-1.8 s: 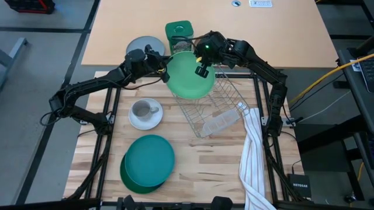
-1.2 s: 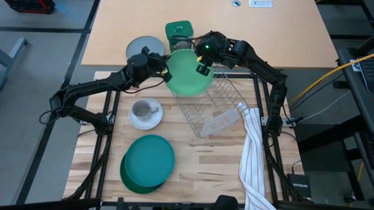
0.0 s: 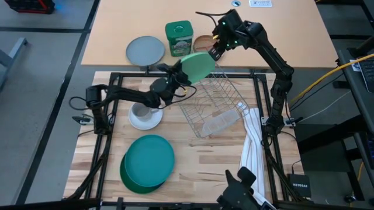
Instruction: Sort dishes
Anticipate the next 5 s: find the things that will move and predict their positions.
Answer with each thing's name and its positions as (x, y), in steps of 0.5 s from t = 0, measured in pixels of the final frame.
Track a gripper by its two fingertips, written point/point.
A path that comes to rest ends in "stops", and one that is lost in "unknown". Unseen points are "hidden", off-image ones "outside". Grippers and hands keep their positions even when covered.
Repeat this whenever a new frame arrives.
light green plate: (195, 68) (195, 75) stops
robot's left gripper: (180, 59)/(180, 59) (184, 65)/(184, 65) (185, 68)/(186, 69) (181, 63)/(185, 67) (179, 61)/(184, 65) (180, 63)/(186, 67) (175, 79)/(180, 84) (166, 113)/(168, 119) (155, 128)/(156, 133) (153, 133)/(153, 138) (154, 136)/(154, 137)
robot's right gripper: (214, 48)/(218, 45) (211, 63)/(214, 59) (211, 68)/(214, 64) (211, 68)/(213, 64) (213, 63)/(216, 59) (214, 62)/(217, 58) (215, 70)/(218, 66) (209, 84)/(210, 80) (206, 101)/(207, 96) (205, 106)/(206, 101) (205, 105)/(206, 101)

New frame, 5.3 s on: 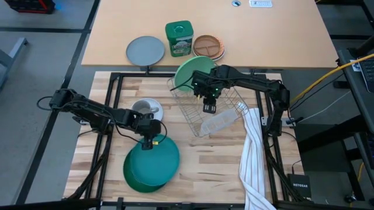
teal plate: (155, 160) (166, 155) (181, 137) (193, 96) (195, 85) (198, 73) (197, 69) (196, 70) (196, 72) (196, 75) (197, 77)
robot's left gripper: (157, 134)/(157, 135) (164, 129)/(164, 129) (171, 114)/(171, 114) (170, 81)/(170, 81) (172, 60)/(172, 60) (177, 62)/(177, 62) (177, 60)/(177, 60) (179, 63)/(179, 63) (180, 66)/(180, 66) (184, 70)/(184, 70) (185, 72)/(187, 74)
robot's right gripper: (207, 102)/(207, 97) (214, 91)/(215, 86) (222, 75)/(224, 70) (231, 56)/(234, 52) (227, 58)/(230, 55) (223, 66)/(224, 63) (217, 70)/(219, 67) (214, 67)/(216, 64) (214, 69)/(215, 66) stops

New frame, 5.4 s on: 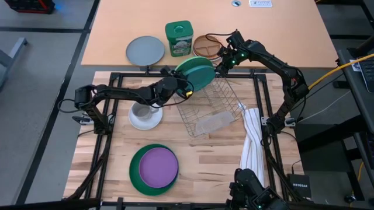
light green plate: (193, 73) (193, 73) (192, 72) (192, 72) (192, 72) (192, 72) (192, 72) (192, 72) (191, 72) (188, 71) (186, 70)
teal plate: (197, 79) (196, 79) (196, 78) (196, 79) (196, 80) (196, 80) (196, 85) (198, 93) (197, 91) (194, 83) (191, 75)
robot's left gripper: (183, 69)/(188, 74) (182, 68)/(188, 73) (182, 71)/(187, 77) (183, 88)/(187, 94) (174, 118)/(176, 125) (152, 143)/(155, 148) (145, 152)/(148, 157) stops
robot's right gripper: (215, 71)/(217, 68) (213, 67)/(215, 64) (214, 68)/(217, 66) (218, 70)/(221, 68) (226, 81)/(228, 79) (224, 87)/(226, 84) (217, 99)/(218, 96) (214, 109)/(214, 105) (212, 105)/(213, 101) (202, 87)/(204, 83) (200, 69)/(203, 66)

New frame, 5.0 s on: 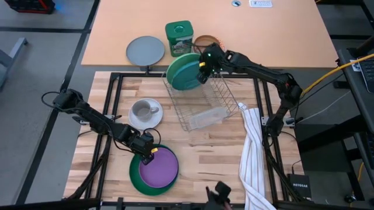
purple plate: (158, 167) (158, 167) (158, 167) (158, 167) (158, 167) (158, 167) (158, 167) (158, 167) (158, 167) (162, 164) (167, 152)
robot's left gripper: (146, 152)/(149, 157) (146, 152)/(149, 156) (146, 152)/(149, 156) (146, 152)/(149, 156) (146, 152)/(149, 156) (146, 152)/(149, 156) (146, 152)/(149, 156) (146, 152)/(149, 156) (148, 154)/(148, 155) (155, 152)/(155, 152) (157, 136)/(157, 136)
robot's right gripper: (200, 69)/(203, 66) (198, 71)/(201, 68) (198, 69)/(201, 65) (201, 74)/(204, 71) (201, 75)/(204, 71) (205, 78)/(208, 75) (207, 76)/(210, 73) (214, 80)/(217, 76) (209, 93)/(210, 88) (205, 103)/(206, 98) (192, 114)/(192, 109)

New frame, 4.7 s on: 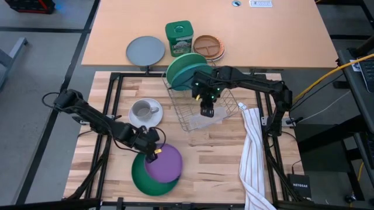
purple plate: (163, 163) (168, 144) (171, 128) (171, 120) (173, 115) (177, 111) (178, 106) (180, 96) (186, 86) (189, 87) (192, 87)
robot's left gripper: (156, 146)/(156, 146) (156, 128)/(156, 128) (156, 116)/(156, 116) (155, 109)/(155, 109) (157, 104)/(157, 104) (160, 103)/(160, 103) (159, 101)/(161, 103) (145, 85)/(149, 92) (130, 81)/(135, 88) (132, 85)/(136, 91) (132, 87)/(137, 92)
robot's right gripper: (202, 109)/(202, 105) (190, 112)/(190, 108) (186, 112)/(187, 108) (184, 107)/(185, 103) (184, 106)/(185, 102) (185, 101)/(186, 99) (185, 96)/(186, 95) (188, 82)/(188, 81) (197, 72)/(197, 72) (197, 73)/(197, 73) (195, 75)/(195, 74)

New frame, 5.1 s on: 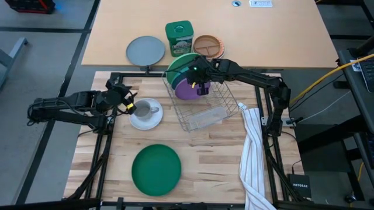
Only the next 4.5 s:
purple plate: (192, 88) (192, 88) (195, 92) (197, 94) stops
robot's left gripper: (132, 87)/(137, 92) (132, 87)/(137, 92) (132, 87)/(137, 92) (132, 87)/(137, 92) (132, 87)/(137, 92) (132, 87)/(137, 92) (140, 87)/(144, 94) (144, 94)/(146, 101) (140, 114)/(142, 119) (142, 127)/(143, 133)
robot's right gripper: (194, 75)/(194, 75) (194, 74)/(194, 73) (196, 82)/(196, 81) (196, 83)/(196, 81) (198, 80)/(198, 78) (198, 80)/(197, 78) (198, 83)/(198, 78) (204, 82)/(204, 77) (190, 106)/(190, 101) (184, 126)/(183, 120)

